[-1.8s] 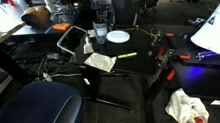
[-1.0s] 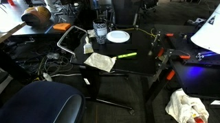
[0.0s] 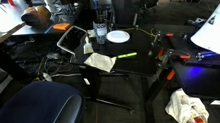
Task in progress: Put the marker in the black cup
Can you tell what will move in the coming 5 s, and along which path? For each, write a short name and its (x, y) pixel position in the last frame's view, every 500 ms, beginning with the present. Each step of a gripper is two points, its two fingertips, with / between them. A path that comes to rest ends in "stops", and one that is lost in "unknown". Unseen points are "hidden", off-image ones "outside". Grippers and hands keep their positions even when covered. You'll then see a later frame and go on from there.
gripper: outside (136, 12)/(141, 19) (136, 15)/(140, 23) (130, 23)/(136, 31) (122, 37)/(128, 45) (116, 45)/(120, 53) (114, 50)/(118, 58) (115, 52)/(119, 60) (115, 52)/(119, 60) (118, 53)/(122, 60) (120, 55)/(122, 58)

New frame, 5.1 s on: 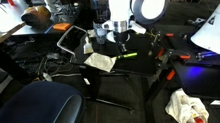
yellow highlighter marker: (125, 56) (119, 48) (114, 39) (110, 28) (106, 17) (101, 11) (99, 5) (99, 1) (98, 1) (97, 2) (97, 3)
gripper: (120, 56)/(122, 58) (117, 52)/(118, 53) (106, 34)/(106, 36) (100, 14)/(100, 15) (99, 11)/(99, 12) (97, 9)/(97, 10) outside outside outside outside outside

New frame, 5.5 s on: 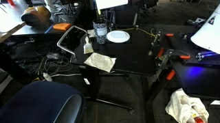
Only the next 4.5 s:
yellow highlighter marker: (98, 4) (98, 8) (99, 14) (100, 19) (101, 23) (101, 28) (100, 29) stops
gripper: outside outside/(94, 0) (98, 4)/(95, 5) (99, 7)/(96, 8) (99, 11)/(96, 12) (99, 13)/(96, 14) (103, 12)/(92, 15) (103, 6)/(89, 9) outside outside

